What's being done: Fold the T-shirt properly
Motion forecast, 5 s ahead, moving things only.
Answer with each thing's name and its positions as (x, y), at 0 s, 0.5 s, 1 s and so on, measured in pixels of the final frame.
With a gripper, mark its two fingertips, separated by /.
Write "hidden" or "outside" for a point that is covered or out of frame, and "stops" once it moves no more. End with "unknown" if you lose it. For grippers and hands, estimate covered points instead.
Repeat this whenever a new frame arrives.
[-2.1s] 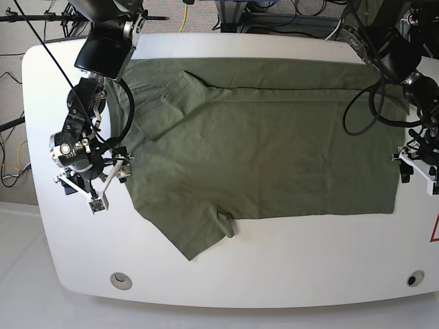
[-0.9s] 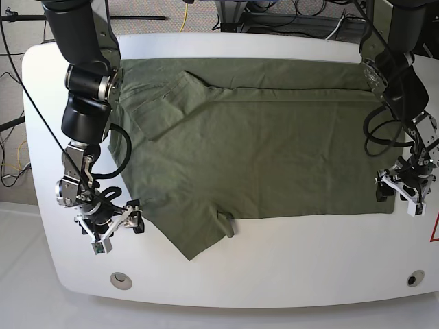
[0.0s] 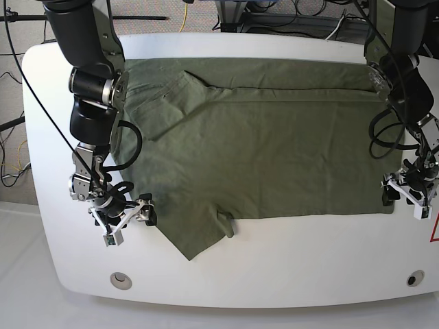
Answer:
robot's left gripper: (408, 208)/(388, 209) (405, 207)/(384, 207) (407, 206)/(387, 207) (407, 204)/(387, 205) (407, 203)/(387, 203) (407, 203)/(387, 203) (415, 203)/(394, 205) (413, 197)/(394, 202) (402, 200)/(383, 205) (396, 205)/(377, 207) (391, 201)/(372, 203)
robot's right gripper: (152, 225)/(127, 226) (156, 218)/(131, 218) (166, 216)/(142, 216) (175, 215)/(150, 216) (173, 214)/(153, 215) (163, 214)/(162, 214) (164, 211)/(163, 212) stops

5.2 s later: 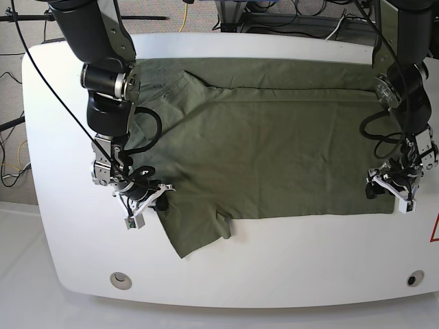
robot's left gripper: (391, 200)/(371, 202) (391, 199)/(372, 201) (394, 198)/(375, 200) (400, 193)/(381, 196) (401, 192)/(382, 195) (401, 192)/(382, 195) (407, 190)/(389, 193) (414, 195)/(396, 199) (412, 194)/(394, 198) (408, 189)/(390, 193) (407, 189)/(389, 193)

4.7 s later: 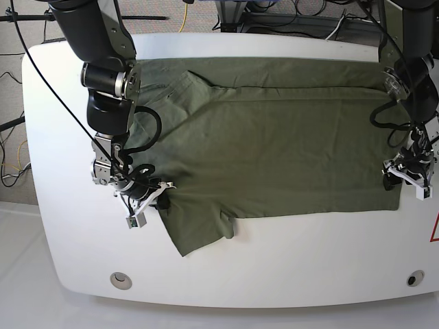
olive green T-shirt: (256, 141) (256, 141) (256, 141) (256, 141) (256, 141) (255, 141) (254, 140) (254, 139) (256, 135) (257, 124) (255, 115)
robot's left gripper: (408, 188)/(390, 192) (407, 189)/(389, 192) (403, 190)/(387, 193) (394, 190)/(391, 190) (392, 190)/(391, 190) (393, 192)/(392, 193) (403, 200)/(402, 200) (401, 199)/(400, 198) (407, 195)/(407, 195) (411, 172)/(410, 172) (401, 156)/(400, 156)
robot's right gripper: (165, 207)/(164, 207) (165, 207)/(165, 207) (166, 206)/(165, 207) (166, 206)/(166, 206) (166, 207)/(166, 207) (162, 207)/(162, 207) (135, 220)/(135, 220) (131, 218)/(130, 218) (123, 206)/(122, 206) (116, 174)/(116, 174) (120, 145)/(119, 145)

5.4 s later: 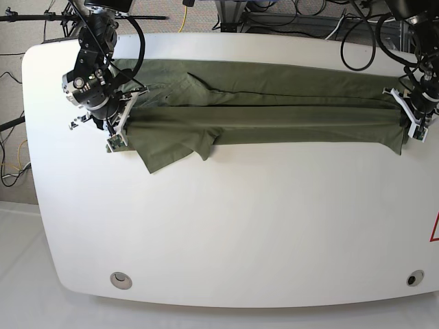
olive green T-shirt: (252, 108) (252, 100) (253, 96) stops
robot's left gripper: (406, 133)/(405, 133) (404, 103)/(403, 103) (417, 112)/(400, 105) (418, 118)/(397, 109) (417, 117)/(396, 107) (419, 127)/(397, 117) (413, 137)/(391, 126) (392, 139)/(370, 129) (383, 139)/(362, 127) stops
robot's right gripper: (122, 129)/(121, 129) (123, 120)/(122, 121) (129, 116)/(114, 123) (132, 115)/(111, 124) (133, 130)/(111, 140) (141, 156)/(120, 166) (144, 156)/(122, 165) (159, 152)/(139, 160) (165, 160)/(144, 167) (172, 154)/(153, 161) (181, 154)/(162, 161)

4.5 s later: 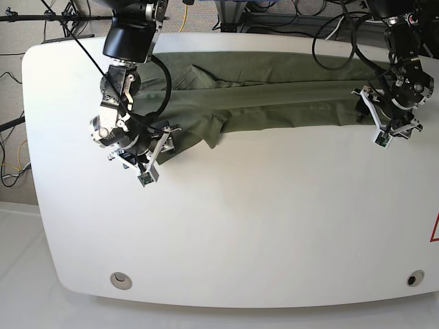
robot's right gripper: (172, 154)/(153, 161) (181, 154)/(162, 161) (185, 152)/(170, 158) (184, 154)/(174, 158) (176, 149)/(175, 150) (167, 142)/(166, 143) (158, 140)/(157, 140) (159, 125)/(158, 125) (164, 121)/(163, 122) (164, 105)/(163, 106) (160, 95)/(158, 96)

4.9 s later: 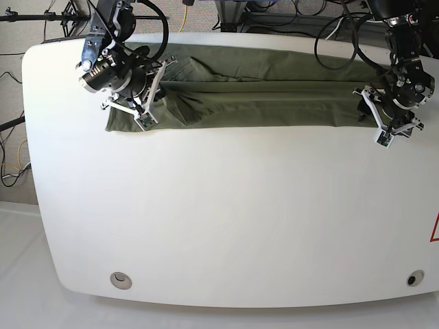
olive green T-shirt: (256, 89) (256, 89) (256, 89) (256, 89) (256, 89) (256, 89) (256, 89) (257, 90) (259, 95) (261, 103) (262, 111)
robot's left gripper: (382, 139)/(362, 128) (383, 137)/(362, 126) (383, 137)/(363, 126) (383, 136)/(363, 125) (382, 134)/(362, 123) (380, 135)/(359, 123) (365, 128)/(344, 117) (353, 107)/(352, 107) (346, 110)/(345, 110) (348, 115)/(348, 115) (350, 124)/(350, 124)
robot's right gripper: (160, 97)/(159, 98) (156, 89)/(147, 95) (173, 71)/(163, 80) (174, 66)/(162, 77) (172, 86)/(155, 99) (167, 91)/(161, 95) (166, 91)/(166, 92) (170, 85)/(170, 85) (180, 92)/(180, 92) (185, 99)/(184, 99) (186, 112)/(186, 112)

